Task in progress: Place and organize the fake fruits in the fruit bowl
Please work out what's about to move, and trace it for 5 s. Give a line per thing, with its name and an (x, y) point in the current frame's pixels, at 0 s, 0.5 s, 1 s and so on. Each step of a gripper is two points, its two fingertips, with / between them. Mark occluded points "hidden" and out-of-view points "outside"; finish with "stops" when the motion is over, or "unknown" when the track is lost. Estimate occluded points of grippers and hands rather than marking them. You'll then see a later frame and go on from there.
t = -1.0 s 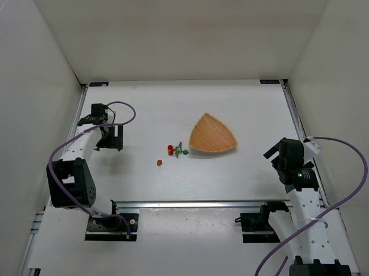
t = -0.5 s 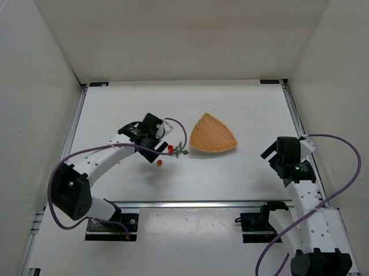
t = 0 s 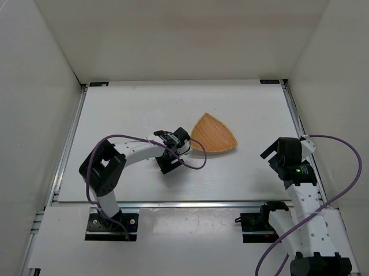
small red strawberry: hidden (158, 163) (157, 163) (161, 156) hidden hidden hidden hidden hidden hidden (209, 135)
red cherry sprig with green leaves: hidden hidden (178, 150) (178, 150) (178, 150) (178, 150) (178, 150) (178, 150) (180, 149) (197, 138) (213, 133)
robot's left gripper: (154, 154)/(162, 169) (157, 159)/(162, 169) (156, 161)/(159, 165) (159, 155)/(162, 159) (196, 120)/(199, 125) (191, 111)/(203, 126) (109, 117)/(128, 121) (97, 139)/(116, 139) (98, 140)/(117, 140) stops
robot's right gripper: (267, 155)/(283, 170) (267, 156)/(283, 171) (268, 157)/(284, 172) (268, 157)/(284, 172) (268, 156)/(285, 171) (252, 153)/(271, 161) (177, 138)/(193, 128) (162, 152)/(175, 141) (167, 151)/(170, 148) (163, 142)/(167, 141) (210, 125)/(215, 125)

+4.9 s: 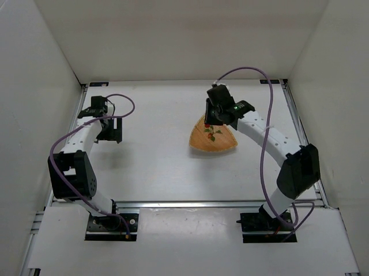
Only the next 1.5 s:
red cherry sprig with green leaves: (213, 132) (217, 138) stops
robot's left gripper: (99, 142)/(118, 142) (99, 143)/(118, 143) (93, 145)/(112, 144) (92, 145)/(111, 143)
robot's right gripper: (205, 121)/(210, 121) (211, 122)/(230, 123) (253, 145)/(272, 155) (254, 157)/(272, 168)

